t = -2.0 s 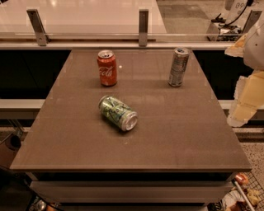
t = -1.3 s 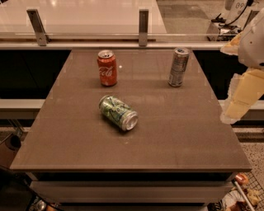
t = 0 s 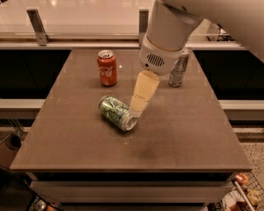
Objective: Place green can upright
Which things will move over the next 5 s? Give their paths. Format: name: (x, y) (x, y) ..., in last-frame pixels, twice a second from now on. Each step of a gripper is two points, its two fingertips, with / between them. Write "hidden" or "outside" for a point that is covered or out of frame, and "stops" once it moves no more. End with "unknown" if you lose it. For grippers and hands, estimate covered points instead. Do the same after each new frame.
robot gripper: (134, 116)/(158, 56) (130, 116)/(155, 58) (116, 115)/(146, 63) (110, 119)/(147, 76) (104, 121)/(147, 83) (100, 123)/(145, 89) (95, 125)/(144, 94) (98, 126)/(140, 100) (108, 124)/(131, 108) (110, 123)/(129, 108) (110, 123)/(129, 108)

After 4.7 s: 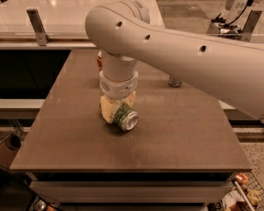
green can: (119, 113) (119, 113) (123, 110) (130, 107) (139, 101) (148, 93) (152, 86) (145, 80) (132, 76) (124, 80) (121, 87)
robot gripper: (110, 123)/(129, 108) (110, 123)/(129, 108) (113, 120)/(132, 106) (118, 116)/(136, 102) (128, 109)/(142, 94) (137, 100)/(147, 85) (141, 93)/(148, 77) (133, 87)/(139, 72) (121, 84)/(128, 68) (114, 89)/(122, 73) (111, 95)/(121, 80)

